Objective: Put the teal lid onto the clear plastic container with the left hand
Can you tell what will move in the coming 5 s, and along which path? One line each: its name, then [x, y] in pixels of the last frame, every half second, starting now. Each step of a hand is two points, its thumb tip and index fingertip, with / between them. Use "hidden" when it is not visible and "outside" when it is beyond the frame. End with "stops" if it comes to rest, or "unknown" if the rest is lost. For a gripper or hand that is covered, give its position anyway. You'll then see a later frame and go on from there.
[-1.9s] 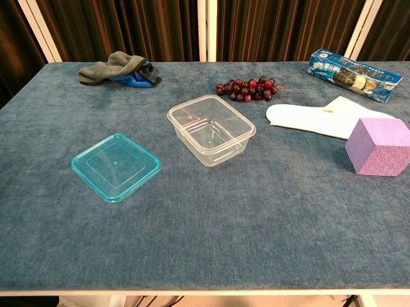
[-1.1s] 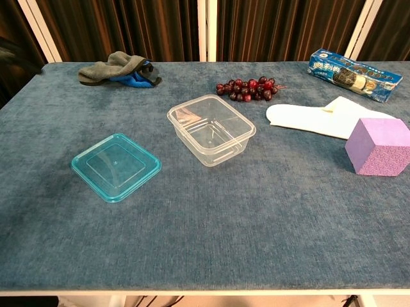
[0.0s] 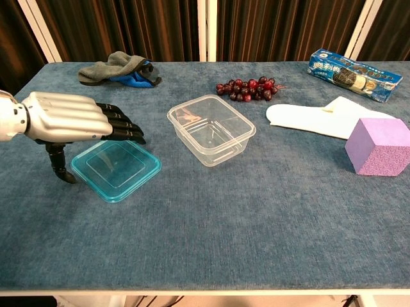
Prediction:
teal plastic lid: [116, 166] [117, 166] [119, 164] [113, 125] [188, 119] [224, 122] [218, 120] [213, 120] [210, 121] [211, 121] [214, 121]
left hand: [75, 182]/[145, 143] [79, 184]/[149, 149] [85, 182]/[152, 147] [79, 151]/[145, 103] [149, 136]/[219, 102] [184, 133]/[254, 109] [179, 130]/[248, 108] [175, 129]/[243, 109] [173, 130]/[242, 110] [175, 130]/[243, 112] [178, 129]/[247, 109]

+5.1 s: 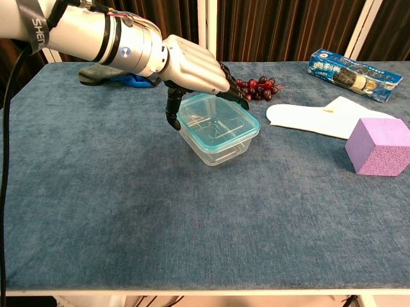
left hand: [179, 129]/[248, 108] [177, 129]/[247, 105] [176, 128]/[238, 88] [176, 153]/[229, 111] [175, 156]/[228, 114] [172, 147]/[224, 102] [147, 151]/[200, 103] [137, 163]/[188, 116] [142, 166]/[197, 116] [153, 187]/[215, 136] [155, 192]/[215, 143]

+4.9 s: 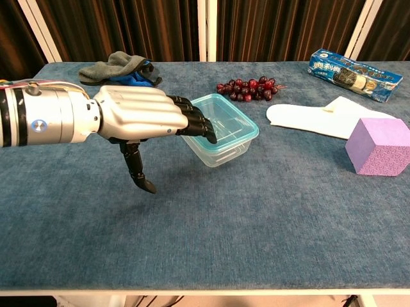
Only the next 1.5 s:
left hand: [155, 192]/[215, 143] [154, 193]/[214, 143] [137, 158]/[189, 100] [111, 104]/[154, 37]

